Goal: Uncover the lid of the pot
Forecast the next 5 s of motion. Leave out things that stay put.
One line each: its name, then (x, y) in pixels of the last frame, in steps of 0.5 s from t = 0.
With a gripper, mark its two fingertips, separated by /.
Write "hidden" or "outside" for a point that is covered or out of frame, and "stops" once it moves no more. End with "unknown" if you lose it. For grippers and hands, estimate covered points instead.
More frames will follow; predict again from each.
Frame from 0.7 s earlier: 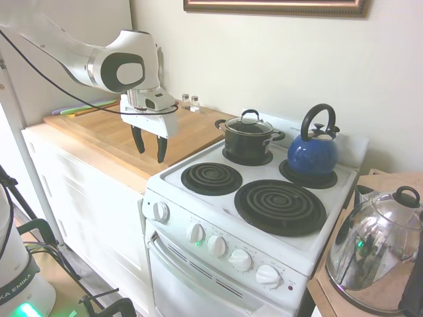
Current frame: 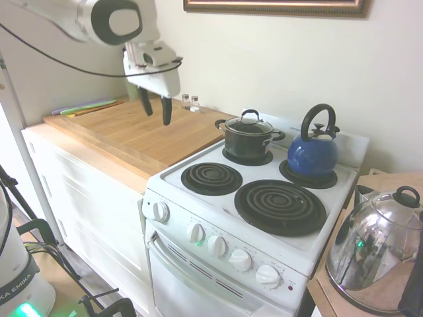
glass pot lid with black handle: (249, 124) (249, 124) (249, 124) (249, 124) (249, 124) (249, 124) (250, 124) (248, 111) (239, 93) (185, 75) (160, 103)
gripper: (167, 125)/(151, 116) (213, 101)/(199, 90) (243, 100)/(231, 92) (249, 116)/(239, 107) (252, 116)/(243, 109) (250, 116)/(245, 111) (249, 114)/(248, 114) (249, 112)/(249, 112) (243, 83)/(243, 83) (177, 62)/(177, 62) (157, 95)/(157, 95)

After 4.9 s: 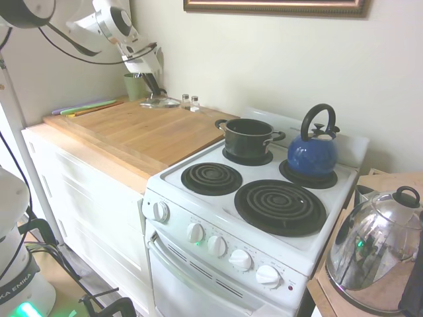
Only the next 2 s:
glass pot lid with black handle: (160, 102) (161, 114) (161, 124) stops
gripper: (158, 92)/(158, 92) (156, 105)/(156, 105) (159, 114)/(159, 114) stops

